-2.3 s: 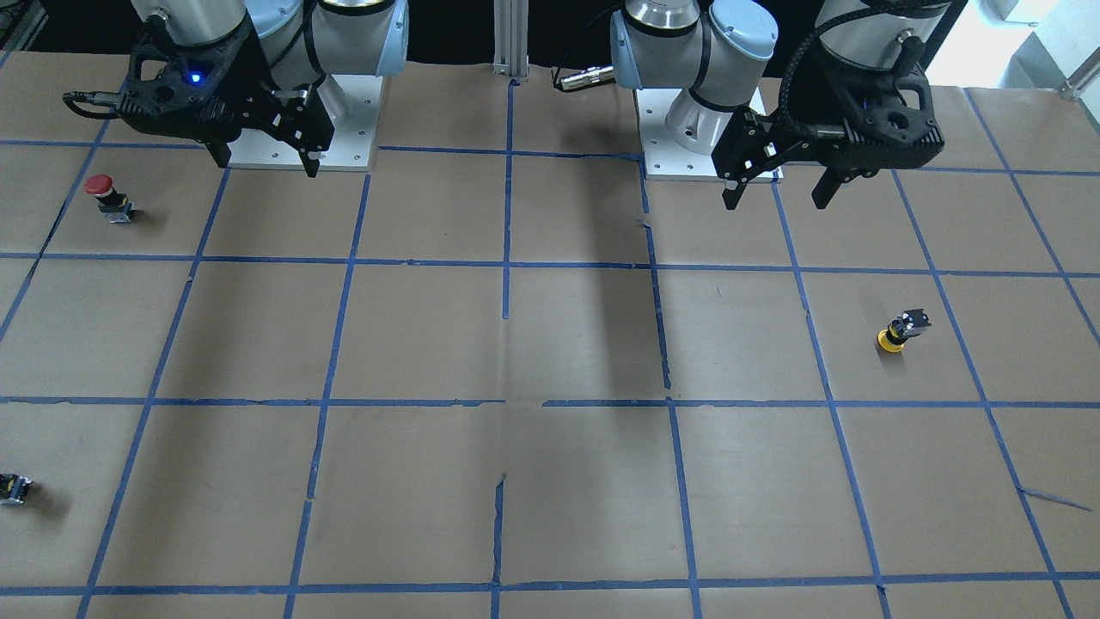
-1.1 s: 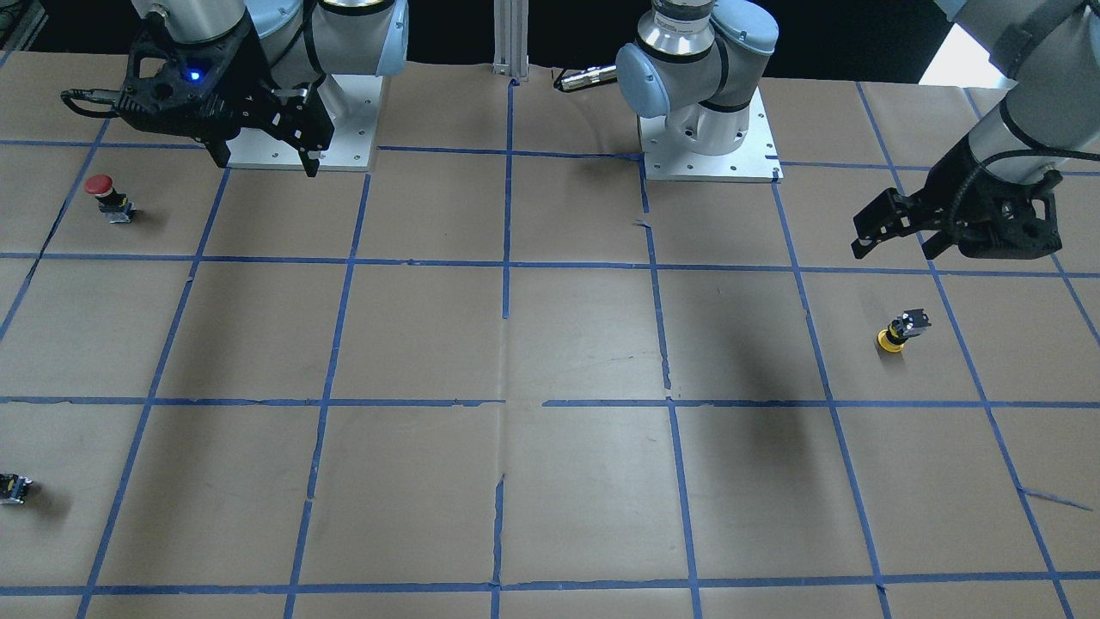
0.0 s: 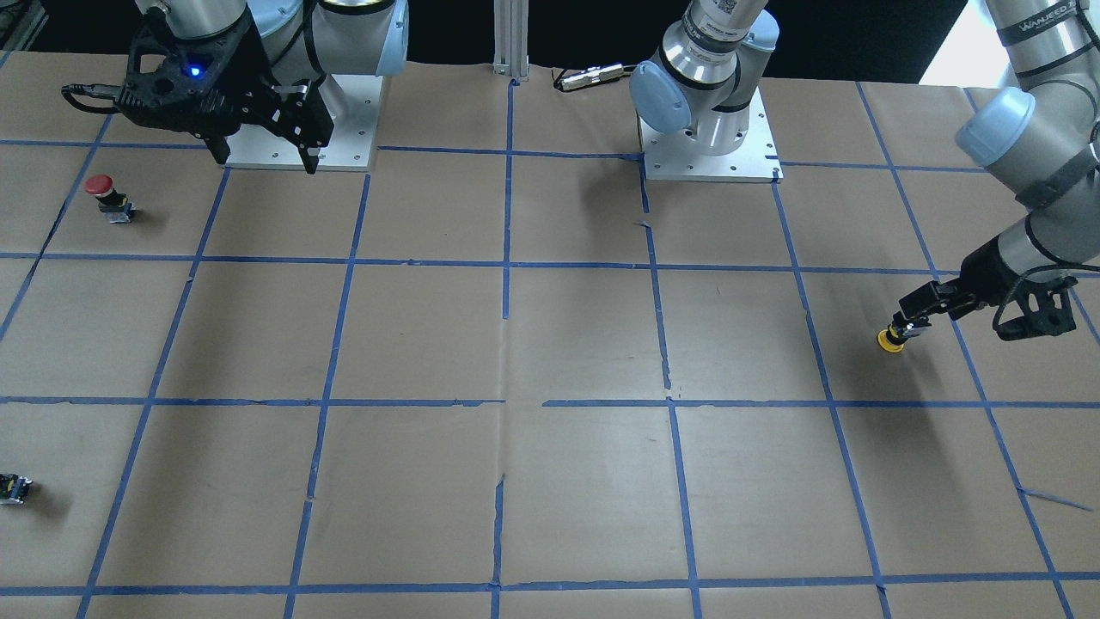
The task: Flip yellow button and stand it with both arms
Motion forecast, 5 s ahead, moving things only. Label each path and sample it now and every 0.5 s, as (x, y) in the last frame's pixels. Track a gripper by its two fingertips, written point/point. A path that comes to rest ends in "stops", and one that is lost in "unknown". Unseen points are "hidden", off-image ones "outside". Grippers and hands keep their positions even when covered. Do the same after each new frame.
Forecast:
yellow push button: (902, 330) (903, 331) (904, 331) (880, 319) (784, 269) (688, 219) (602, 170) (552, 125) (502, 79) (462, 42) (461, 39)
robot's left gripper: (947, 316)/(898, 323) (933, 324)/(885, 331) (929, 320)/(889, 326) (923, 325)/(900, 327) (889, 315)/(867, 314) (735, 250)/(718, 240) (609, 166)/(593, 144) (512, 92)/(499, 57) (486, 61)/(477, 22) stops
robot's right gripper: (309, 168)/(227, 159) (310, 166)/(229, 157) (311, 167)/(230, 158) (310, 167)/(229, 158) (310, 167)/(229, 158) (312, 165)/(231, 157) (319, 170)/(241, 161) (349, 183)/(303, 163) (372, 136)/(357, 114) (400, 78)/(395, 54) (425, 79)/(416, 50)

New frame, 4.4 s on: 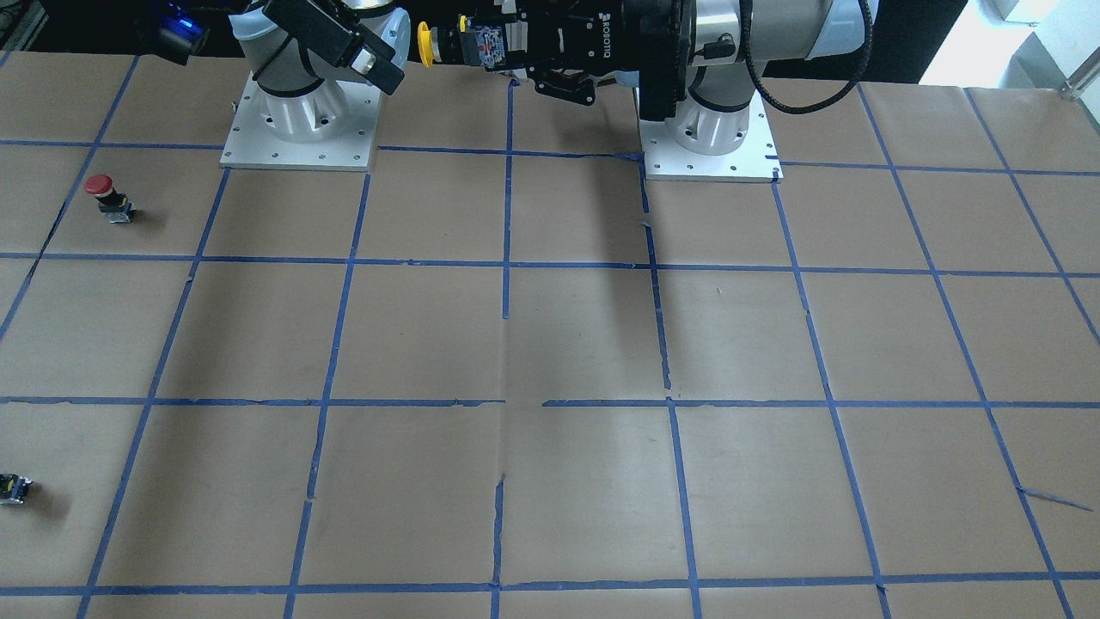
yellow push button: (462, 43) (461, 40) (460, 37) (459, 34) (459, 34) (459, 34) (454, 41) (420, 77) (306, 152) (192, 227) (135, 263)
robot's left gripper: (484, 59)/(476, 20) (483, 58)/(475, 19) (481, 52)/(474, 12) (480, 51)/(473, 10) (480, 50)/(473, 10) (480, 51)/(473, 10) (498, 75)/outside (510, 90)/(491, 3) (604, 186)/(569, 126) (737, 260)/(676, 222) (822, 249)/(745, 238)
robot's right gripper: (395, 85)/(388, 62) (423, 80)/(414, 51) (431, 66)/(421, 38) (437, 52)/(429, 24) (442, 55)/(434, 30) (447, 53)/(442, 38) (446, 52)/(442, 39) (408, 94)/(401, 82) (299, 173)/(282, 170) (200, 232)/(167, 239) (122, 295)/(88, 309)

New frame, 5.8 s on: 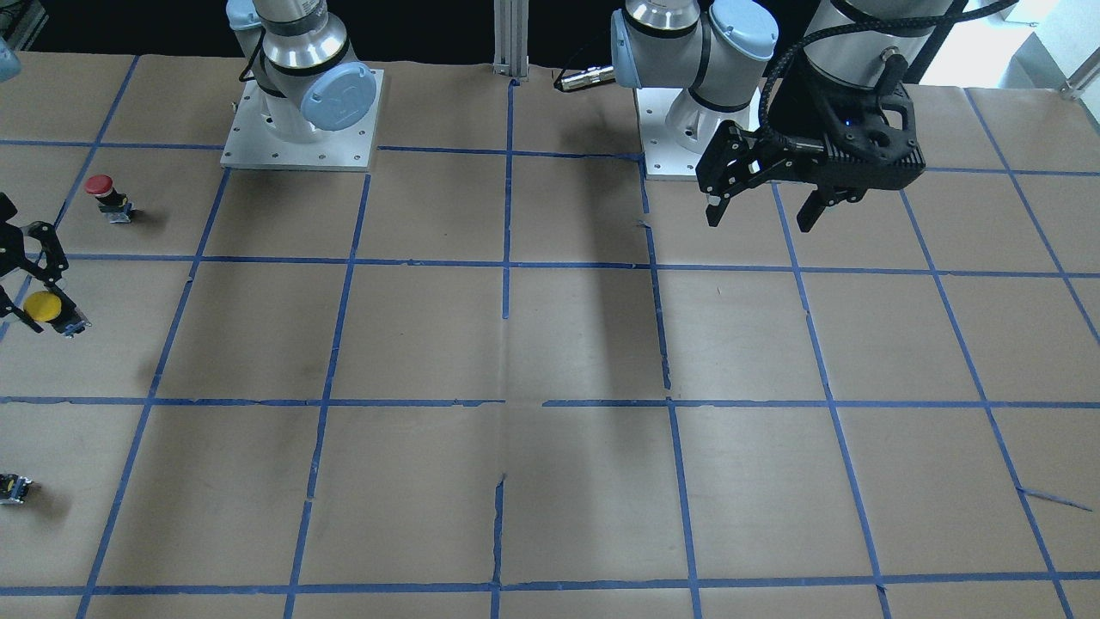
yellow push button: (55, 313) (58, 323) (61, 333) stops
robot's left gripper: (797, 227)/(715, 222) (795, 211)/(715, 209) (795, 183)/(717, 184) (806, 175)/(727, 178) (811, 167)/(731, 170) (816, 181)/(735, 185) (814, 196)/(732, 198) (799, 200)/(718, 201) (788, 200)/(707, 196) (792, 195)/(710, 191) (795, 191)/(713, 187)
robot's right gripper: (68, 310)/(39, 331) (66, 325)/(41, 345) (70, 328)/(48, 349) (73, 310)/(22, 354) (61, 285)/outside (88, 227)/(8, 257) (137, 179)/(64, 186) (201, 173)/(127, 165) (314, 154)/(237, 144) (331, 150)/(253, 140) (275, 170)/(201, 153)

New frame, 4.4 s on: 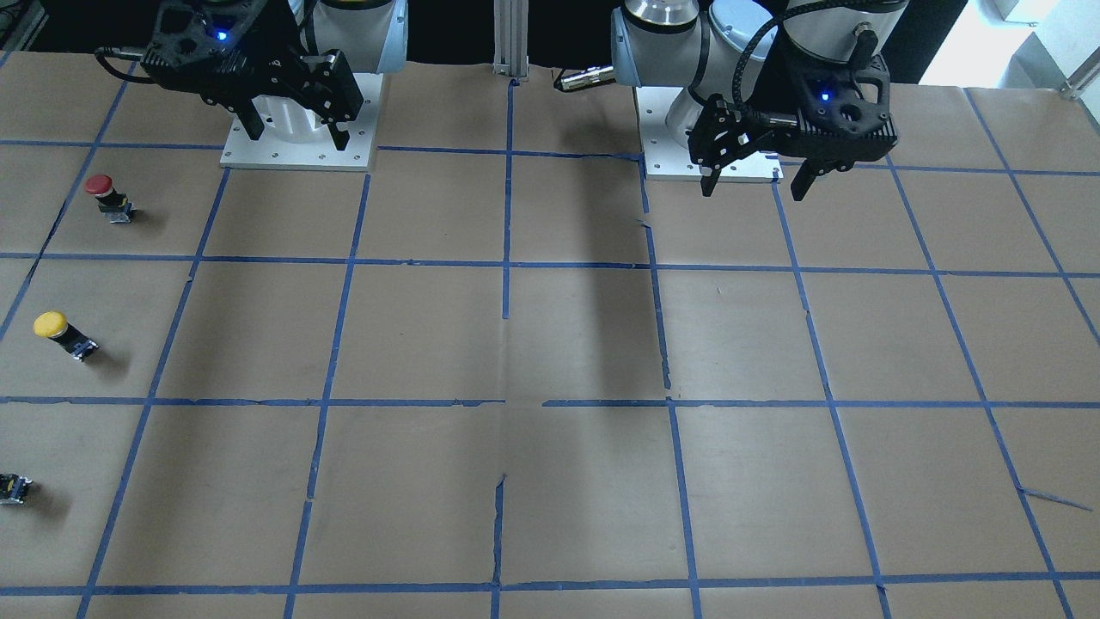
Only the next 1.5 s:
robot's right gripper: (338, 144)/(259, 135) (280, 169)/(206, 153) (275, 167)/(201, 150) (298, 161)/(220, 152)

